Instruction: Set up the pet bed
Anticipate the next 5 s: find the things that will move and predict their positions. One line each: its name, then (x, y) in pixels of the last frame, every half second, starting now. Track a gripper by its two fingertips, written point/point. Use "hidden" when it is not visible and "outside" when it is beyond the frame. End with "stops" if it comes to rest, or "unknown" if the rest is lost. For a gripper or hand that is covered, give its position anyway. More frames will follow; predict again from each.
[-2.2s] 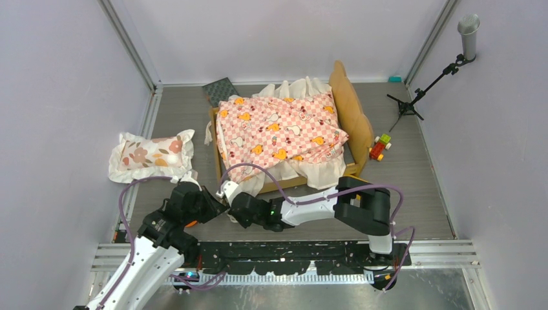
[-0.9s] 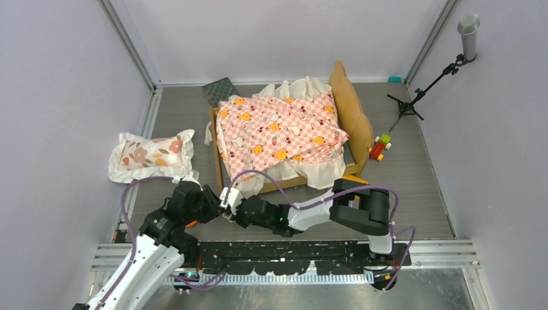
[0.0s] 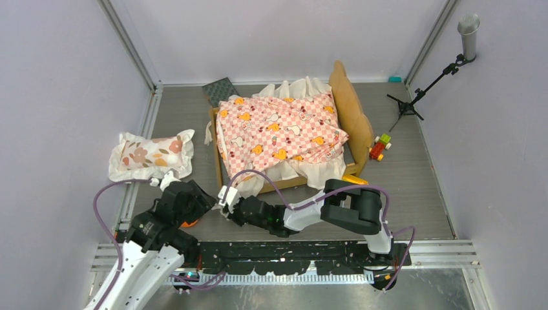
robot's right gripper: (224, 209)/(224, 209) (220, 208)/(220, 208) (217, 207)/(217, 207) (220, 209)/(220, 209) (219, 208)/(219, 208) (219, 210)/(220, 208) (231, 217)/(236, 207) (231, 219)/(236, 209) (233, 220)/(236, 213) (241, 218)/(241, 218) (261, 211)/(261, 211)

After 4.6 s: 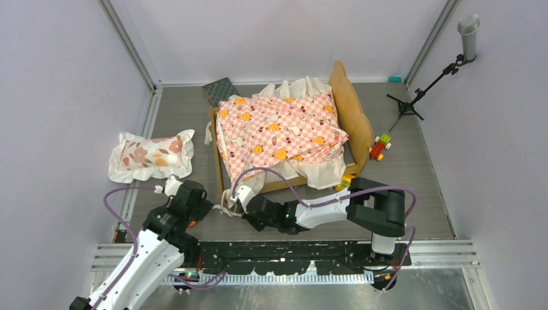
robot's left gripper: (210, 204)/(211, 204) (206, 195)/(207, 194) (190, 187)/(191, 187) (183, 189)/(184, 188) (184, 195)/(184, 194) (192, 210)/(196, 204) (198, 208)/(199, 207) (211, 219)/(212, 218) (217, 224)/(218, 223) (205, 218)/(217, 206) (200, 209)/(215, 197)
robot's right gripper: (249, 217)/(249, 217) (265, 209)/(265, 209) (272, 201)/(272, 201) (275, 198)/(275, 198) (276, 198)/(277, 197) (274, 207)/(283, 200) (267, 202)/(274, 194) (270, 201)/(277, 193) (257, 204)/(262, 191) (240, 204)/(239, 186) (241, 200)/(238, 187)

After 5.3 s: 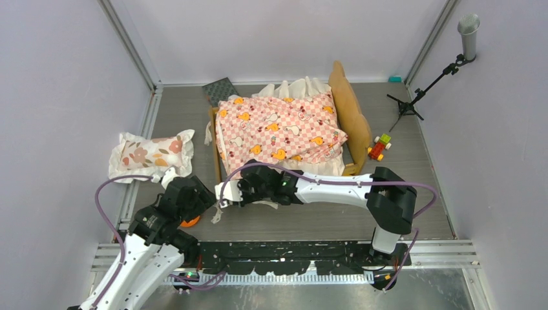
robot's left gripper: (200, 207)/(215, 196) (207, 201)/(221, 191) (210, 203)/(224, 194) (214, 201)/(224, 194) (216, 199)/(224, 193) (216, 199)/(224, 193) (216, 199)/(224, 193) (210, 200)/(219, 194) (191, 200)/(208, 188) (181, 192)/(204, 178) (204, 187)/(225, 178)
robot's right gripper: (240, 194)/(239, 188) (243, 188)/(243, 188) (247, 183)/(247, 183) (245, 177)/(245, 177) (244, 173)/(244, 173) (245, 168)/(245, 168) (241, 159)/(241, 159) (237, 187)/(238, 185) (257, 202)/(259, 191) (286, 173)/(298, 165) (313, 171)/(332, 167)

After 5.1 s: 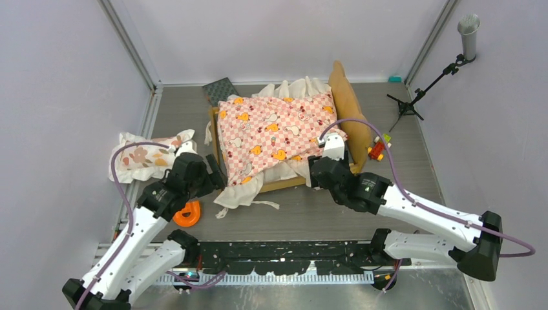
wooden pet bed frame: (286, 137) (286, 137) (286, 137) (286, 137) (284, 135) (275, 131) (269, 134) stops
pink checked cushion with cream frill: (278, 138) (278, 138) (278, 138) (278, 138) (276, 135) (267, 129) (260, 132) stops
yellow toy window block: hidden hidden hidden (353, 186) (352, 187) (348, 190) (347, 191) (346, 191) (346, 191) (359, 185) (369, 182)
robot's left gripper: (205, 186)/(226, 178) (201, 184)/(223, 176) (198, 176)/(222, 169) (198, 176)/(223, 170) (199, 177)/(223, 170) (198, 172)/(224, 166) (199, 172)/(226, 165) (200, 172)/(227, 166) (202, 175)/(229, 169) stops
robot's right gripper: (315, 171)/(334, 167) (339, 145)/(360, 145) (343, 159)/(363, 158) (359, 147)/(380, 148) (360, 143)/(364, 143) (345, 146)/(347, 145) (336, 155)/(347, 154) (349, 180)/(352, 181) (331, 194)/(332, 195) (346, 191)/(348, 193) (378, 172)/(381, 176)

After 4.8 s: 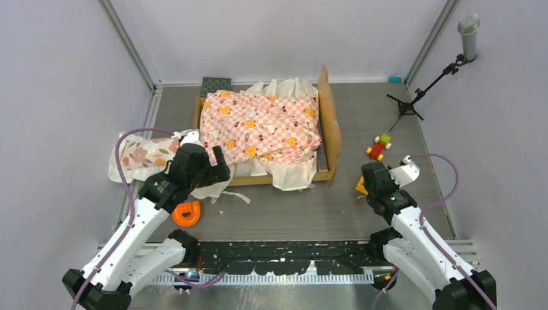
robot's left gripper: (202, 176)/(229, 169) (223, 174)/(250, 178) (280, 165)/(305, 176) (294, 158)/(315, 167) (298, 163)/(308, 167) (300, 161)/(301, 162) (303, 162)/(308, 164) (298, 159)/(312, 166) (299, 151)/(311, 155) (304, 155)/(312, 158) (307, 153)/(307, 153)
robot's right gripper: (374, 181)/(377, 184) (363, 171)/(369, 175) (360, 174)/(366, 178) (359, 175)/(365, 179) (359, 176)/(365, 179) (362, 174)/(368, 178) (363, 172)/(369, 176) (362, 173)/(369, 177) (362, 173)/(369, 177) (361, 173)/(369, 177) (363, 169)/(370, 173)

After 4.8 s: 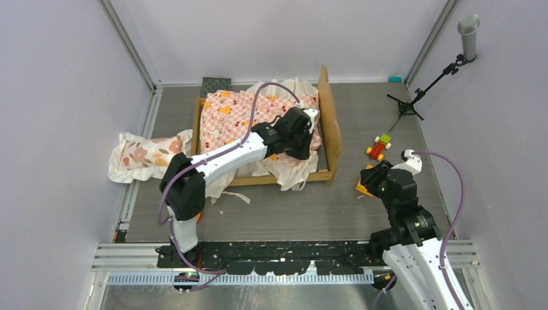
robot's left gripper: (307, 156)/(308, 156) (300, 146)/(301, 146) (294, 140)/(294, 140) (292, 136)/(293, 137) (282, 130)/(283, 130) (280, 133)/(280, 134) (276, 132)/(276, 133) stops
robot's right gripper: (362, 172)/(369, 176) (360, 166)/(368, 169) (360, 150)/(367, 152) (316, 152)/(322, 150) (303, 155)/(310, 152) (299, 150)/(307, 148) (291, 145)/(300, 143) stops

